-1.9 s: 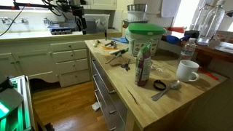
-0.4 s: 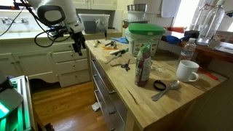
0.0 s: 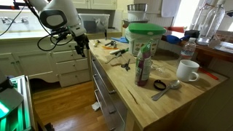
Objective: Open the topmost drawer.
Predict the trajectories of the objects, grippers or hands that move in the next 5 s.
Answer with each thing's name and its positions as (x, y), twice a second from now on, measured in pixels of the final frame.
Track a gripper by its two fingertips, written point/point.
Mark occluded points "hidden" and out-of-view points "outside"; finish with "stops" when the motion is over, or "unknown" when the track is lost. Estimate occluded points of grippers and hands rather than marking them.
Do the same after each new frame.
gripper: (84, 57)/(88, 50) (81, 63)/(86, 56) (83, 68)/(90, 61) (85, 70)/(92, 62) (89, 71)/(93, 65) (90, 73)/(94, 66) (93, 74)/(96, 67) (95, 74)/(97, 67) (97, 75)/(99, 69) (97, 74)/(99, 70) (97, 74)/(98, 71)

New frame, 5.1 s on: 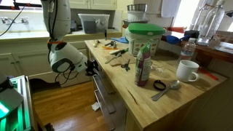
wide steel-front drawer: (108, 84) (105, 86) (104, 87) (105, 86) (107, 85) stops
gripper: (97, 74)/(98, 71) (91, 75)/(93, 72) (88, 75)/(91, 72) (90, 69)/(91, 67) (90, 68)/(91, 67) (88, 71)/(89, 68) (88, 70)/(89, 66) (85, 60)/(85, 60) (89, 57)/(89, 57) (89, 58)/(89, 58) (92, 62)/(92, 62)

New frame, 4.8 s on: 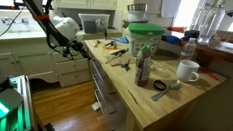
gripper: (91, 60)/(91, 60) (94, 66)/(94, 66) (95, 67)/(95, 67) (96, 65)/(95, 65) (97, 65)/(97, 65) (98, 67)/(98, 67) (96, 66)/(96, 66) (83, 68)/(83, 68) (89, 65)/(89, 65) (97, 63)/(97, 63) (98, 67)/(98, 67)

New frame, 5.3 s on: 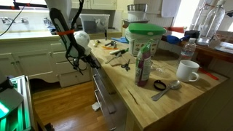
wide steel-front drawer: (108, 84) (107, 85) (105, 86) (101, 88) (98, 89) stops
gripper: (98, 68)/(98, 68) (97, 69)/(97, 68) (91, 70)/(91, 70) (80, 72)/(80, 72) (75, 71)/(75, 71) (72, 66)/(72, 66) (68, 59)/(68, 59) (71, 39)/(71, 39) (83, 37)/(83, 37) (84, 52)/(84, 52) (83, 62)/(83, 62)

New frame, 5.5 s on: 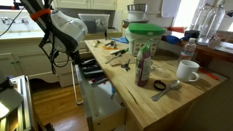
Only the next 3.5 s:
wide steel-front drawer: (98, 89) (96, 89) (91, 90) (84, 92) (80, 93) stops
gripper: (80, 66)/(80, 66) (78, 66)/(78, 66) (68, 67)/(68, 67) (67, 68)/(67, 67) (72, 67)/(72, 64) (76, 69)/(76, 61) (83, 79)/(82, 72) unknown

